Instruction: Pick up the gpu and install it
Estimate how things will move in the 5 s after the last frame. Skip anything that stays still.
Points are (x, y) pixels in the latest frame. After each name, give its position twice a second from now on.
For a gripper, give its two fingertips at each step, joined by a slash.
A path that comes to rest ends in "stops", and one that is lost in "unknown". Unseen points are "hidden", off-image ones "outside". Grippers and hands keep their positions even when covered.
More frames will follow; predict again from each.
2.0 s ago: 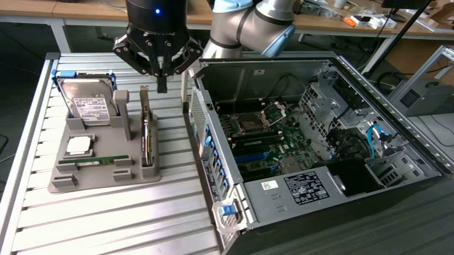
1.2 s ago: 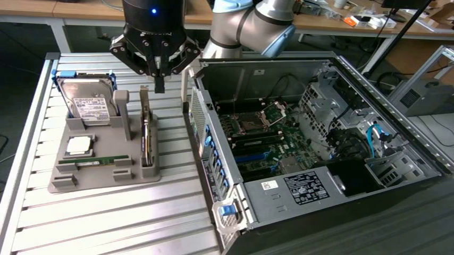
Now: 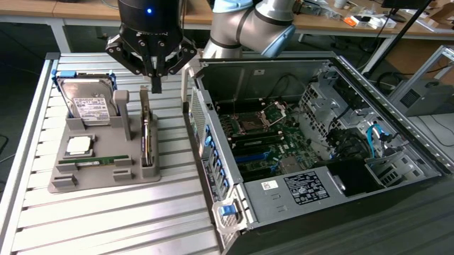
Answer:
gripper: (156, 89)/(156, 89) (155, 89)/(154, 89) (153, 89)/(153, 89) (151, 89)/(150, 89) (150, 89)/(150, 89) (150, 89)/(150, 89) (151, 89)/(149, 89) (158, 89)/(142, 89) stops

